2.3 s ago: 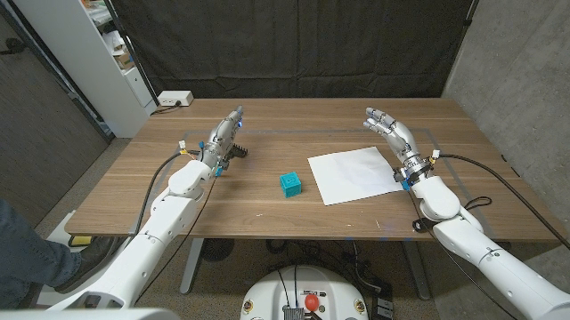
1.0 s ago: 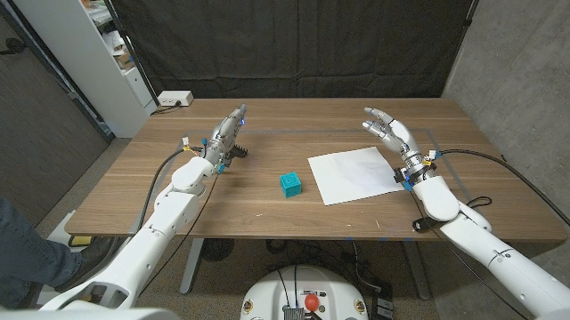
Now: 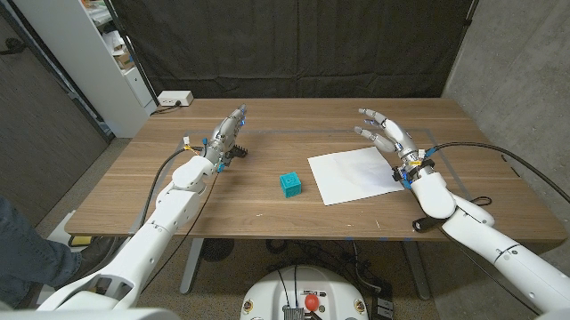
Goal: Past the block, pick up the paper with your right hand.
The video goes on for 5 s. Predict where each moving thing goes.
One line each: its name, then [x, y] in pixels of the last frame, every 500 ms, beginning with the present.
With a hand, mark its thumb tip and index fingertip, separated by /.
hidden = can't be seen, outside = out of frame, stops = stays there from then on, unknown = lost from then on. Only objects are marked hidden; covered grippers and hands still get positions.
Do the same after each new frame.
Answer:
right robot hand: [355, 129]/[359, 110] [354, 132]/[359, 112] [353, 137]/[358, 115] [351, 142]/[357, 118] [351, 145]/[358, 120] [353, 148]/[359, 124] [354, 151]/[359, 126] [355, 156]/[361, 131] [358, 160]/[364, 134] [360, 164]/[366, 139] [362, 168]/[367, 143]

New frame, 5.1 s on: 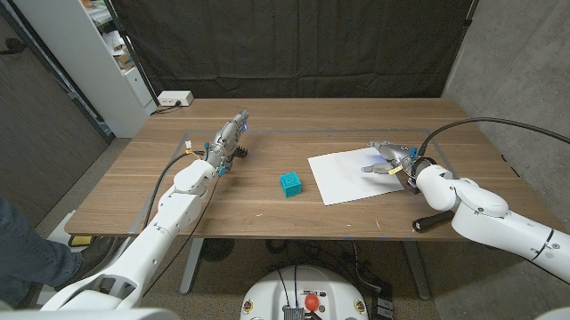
right robot hand: [362, 169]/[368, 144] [363, 172]/[368, 148] [365, 174]/[370, 151] [367, 177]/[371, 155] [367, 179]/[371, 158] [367, 182]/[371, 161] [366, 182]/[371, 162] [365, 180]/[370, 162] [364, 178]/[370, 161] [365, 175]/[369, 164] [367, 174]/[371, 164]

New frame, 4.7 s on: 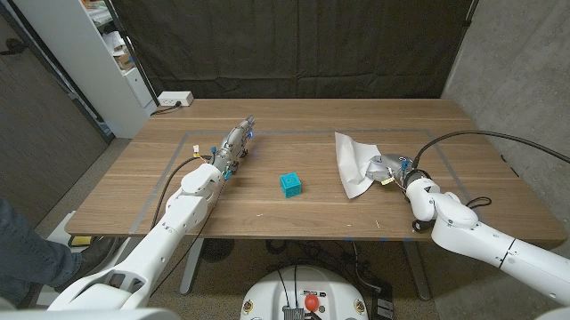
white sheet of paper: [360, 164] [363, 173] [368, 178] [368, 177] [369, 173] [371, 169] [371, 165] [368, 159] [367, 154] [369, 149] [369, 142]
right robot hand: [366, 174]/[370, 164] [368, 173]/[372, 164] [370, 173]/[373, 164] [370, 170]/[373, 162] [372, 165]/[375, 157] [373, 160]/[376, 152] [373, 155]/[376, 147] [370, 148]/[374, 140] [369, 142]/[372, 135] [369, 137]/[372, 130] [369, 130]/[372, 122]

